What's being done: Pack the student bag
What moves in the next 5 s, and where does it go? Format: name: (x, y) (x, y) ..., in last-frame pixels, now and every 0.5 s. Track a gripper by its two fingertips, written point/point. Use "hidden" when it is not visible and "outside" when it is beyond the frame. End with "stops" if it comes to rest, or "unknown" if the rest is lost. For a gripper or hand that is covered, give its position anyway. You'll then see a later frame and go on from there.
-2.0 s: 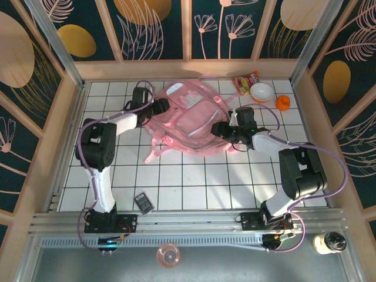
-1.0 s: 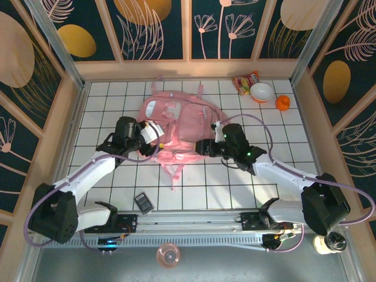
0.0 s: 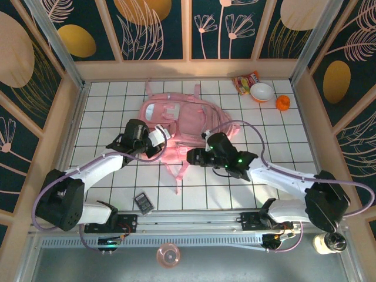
pink backpack: (186, 127) (187, 126) (188, 126) (188, 126) (183, 127) (178, 130) (177, 132) (172, 132) (166, 133) (182, 137) (182, 137)
robot's left gripper: (163, 140)/(163, 140) (167, 138)/(167, 138) (168, 138)/(168, 138) (168, 138)/(168, 138) (165, 139)/(165, 139) (142, 125)/(152, 137) (173, 141)/(176, 158) (176, 147)/(176, 148) (158, 146)/(159, 151) (150, 128)/(156, 149) (168, 147)/(169, 161)
robot's right gripper: (188, 156)/(197, 156) (177, 147)/(186, 147) (186, 142)/(188, 143) (196, 141)/(196, 141) (209, 143)/(210, 143) (184, 162)/(184, 162) (182, 161)/(182, 161) (196, 152)/(196, 152) (184, 159)/(184, 159) (173, 165)/(173, 165) (174, 164)/(174, 164)

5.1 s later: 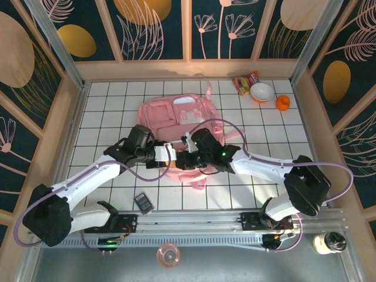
robot's left gripper: (169, 149)/(169, 160) (163, 151)/(163, 151) (146, 142)/(149, 150) (162, 142)/(165, 160) (172, 151)/(172, 151) (172, 153)/(172, 153) (168, 140)/(171, 156) (170, 143)/(170, 158) (171, 144)/(171, 157) (169, 151)/(169, 151) (169, 149)/(169, 149)
robot's right gripper: (175, 164)/(175, 164) (204, 152)/(204, 152) (182, 167)/(182, 167) (178, 164)/(178, 164) (188, 156)/(188, 156) (216, 141)/(216, 141) (222, 129)/(229, 128) (220, 142)/(225, 135) (212, 148)/(216, 140) (207, 152)/(209, 143) (199, 152)/(200, 145)

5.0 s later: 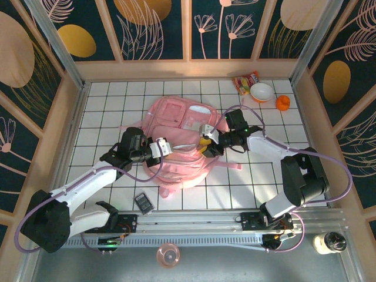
pink backpack: (182, 142) (183, 140) (183, 139) (186, 137) (186, 138) (186, 138) (186, 138) (186, 138) (186, 138) (189, 138) (194, 137)
robot's left gripper: (169, 149)/(169, 149) (169, 148)/(170, 149) (173, 143)/(173, 144) (174, 141)/(174, 141) (175, 143)/(175, 143) (175, 139)/(178, 147) (174, 144)/(181, 153) (175, 152)/(184, 155) (183, 152)/(188, 155) (183, 151)/(183, 151) (171, 148)/(171, 148)
robot's right gripper: (199, 152)/(200, 145) (198, 152)/(198, 148) (195, 148)/(195, 148) (187, 154)/(189, 153) (205, 136)/(211, 140) (199, 143)/(199, 143) (195, 142)/(195, 142) (195, 142)/(195, 142) (194, 142)/(194, 142) (198, 141)/(198, 141) (212, 129)/(220, 131)

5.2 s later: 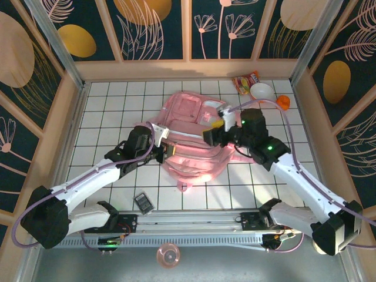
small grey calculator: (144, 203) (144, 203) (144, 203) (144, 203) (144, 203) (144, 203) (144, 203) (144, 204) (154, 180) (171, 156) (188, 139)
robot's left gripper: (174, 148)/(174, 148) (174, 147)/(174, 147) (162, 137)/(162, 137) (151, 130)/(159, 129) (136, 175)/(143, 167) (134, 197)/(147, 187) (133, 206)/(147, 196) (137, 205)/(147, 198) (147, 181)/(155, 174) (167, 148)/(172, 140) (180, 141)/(185, 131)
robot's right gripper: (202, 132)/(211, 126) (187, 144)/(189, 139) (195, 141)/(195, 140) (200, 133)/(200, 132) (196, 134)/(196, 134) (191, 137)/(192, 136) (191, 137)/(192, 136) (192, 138)/(192, 137) (193, 136)/(193, 136) (196, 127)/(196, 127) (196, 125)/(196, 124)

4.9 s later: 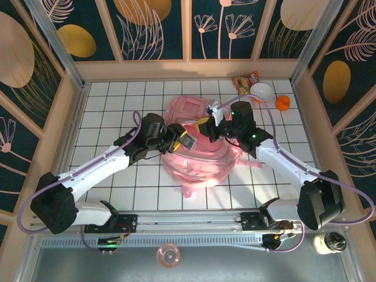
pink backpack: (201, 142) (202, 143) (207, 147) stops
small grey calculator: (186, 140) (198, 134) (202, 137) (203, 139) (203, 140) (204, 141) (204, 142) (204, 142) (204, 142) hidden hidden
robot's left gripper: (180, 141)/(184, 132) (180, 140)/(186, 127) (163, 126)/(175, 128) (167, 134)/(174, 147) (177, 140)/(178, 151) (179, 150)/(179, 154) (179, 146)/(180, 156) (179, 147)/(180, 155) (179, 149)/(179, 150) (180, 151)/(181, 153) (182, 151)/(182, 156)
robot's right gripper: (196, 125)/(196, 124) (196, 124)/(197, 124) (204, 138)/(204, 137) (206, 144)/(206, 143) (207, 143)/(206, 143) (207, 141)/(207, 140) (208, 142)/(208, 142) (208, 142)/(208, 142) (209, 143)/(209, 141) (206, 145)/(212, 143) (201, 158)/(207, 166)

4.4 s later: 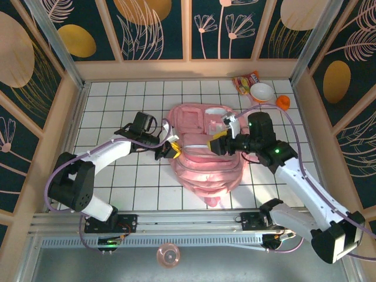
pink backpack: (209, 150) (208, 150) (208, 150) (207, 150) (205, 147) (205, 144) (204, 144) (200, 145) (196, 146) stops
robot's left gripper: (180, 151)/(180, 152) (182, 151)/(182, 156) (181, 155)/(181, 156) (183, 159)/(183, 160) (192, 159)/(194, 171) (188, 143)/(189, 161) (188, 149)/(188, 160) (182, 155)/(182, 155) (185, 155)/(185, 155) stops
robot's right gripper: (207, 143)/(213, 138) (201, 160)/(207, 167) (203, 154)/(205, 159) (200, 150)/(200, 150) (195, 145)/(196, 145) (203, 146)/(203, 146) (204, 144)/(204, 145) (200, 141)/(200, 141) (212, 142)/(218, 139) (207, 159)/(212, 154) (198, 162)/(202, 158)

